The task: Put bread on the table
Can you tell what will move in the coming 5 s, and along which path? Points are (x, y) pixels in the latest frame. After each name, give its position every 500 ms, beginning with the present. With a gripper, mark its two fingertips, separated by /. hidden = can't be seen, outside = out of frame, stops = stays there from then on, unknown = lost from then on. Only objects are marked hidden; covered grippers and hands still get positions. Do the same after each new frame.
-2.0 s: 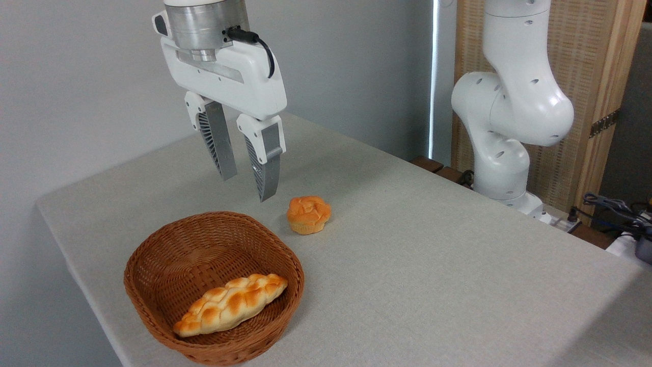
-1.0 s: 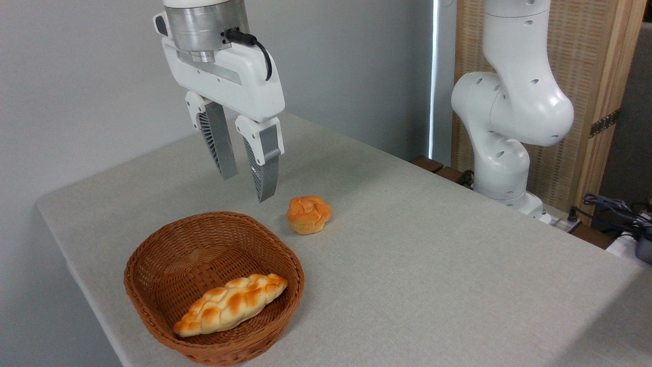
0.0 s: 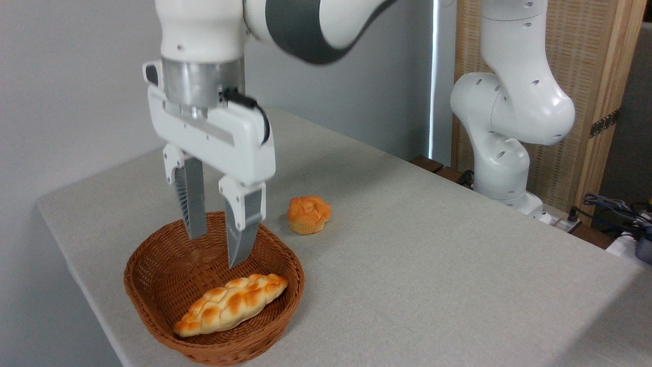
braided bread loaf: (230, 305) (230, 305) (230, 305) (230, 305) (230, 305) (230, 305) (229, 304) (229, 278) (273, 256) (317, 235) (357, 220)
robot gripper: (199, 236)/(236, 265) (208, 252)/(243, 282) (217, 269)/(250, 298) (223, 281)/(254, 308) (226, 285)/(253, 310) (229, 288)/(253, 311) (232, 292)/(250, 306) (235, 264)/(252, 278) (278, 242)/(295, 256) (321, 220)/(338, 234) (360, 207)/(377, 219)

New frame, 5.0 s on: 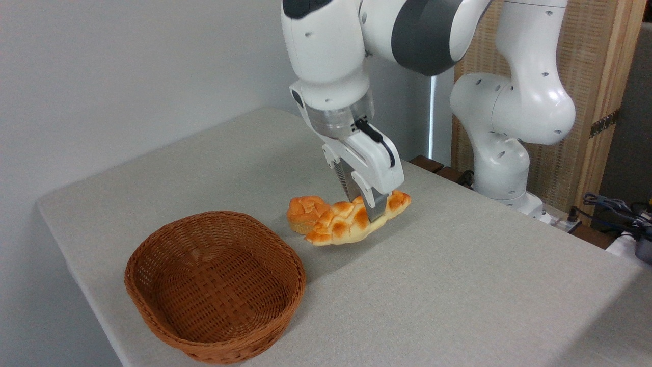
braided bread loaf: (357, 220) (364, 233) (362, 239) (367, 243) (373, 248) stops
robot gripper: (360, 207)/(377, 219) (368, 223)/(385, 234) (364, 226)/(382, 240) (360, 221)/(383, 240) (356, 216)/(384, 241) (339, 205)/(369, 232) (301, 181)/(333, 209) (235, 170)/(269, 198) (233, 175)/(267, 203) (241, 179)/(274, 204) (246, 178)/(278, 202)

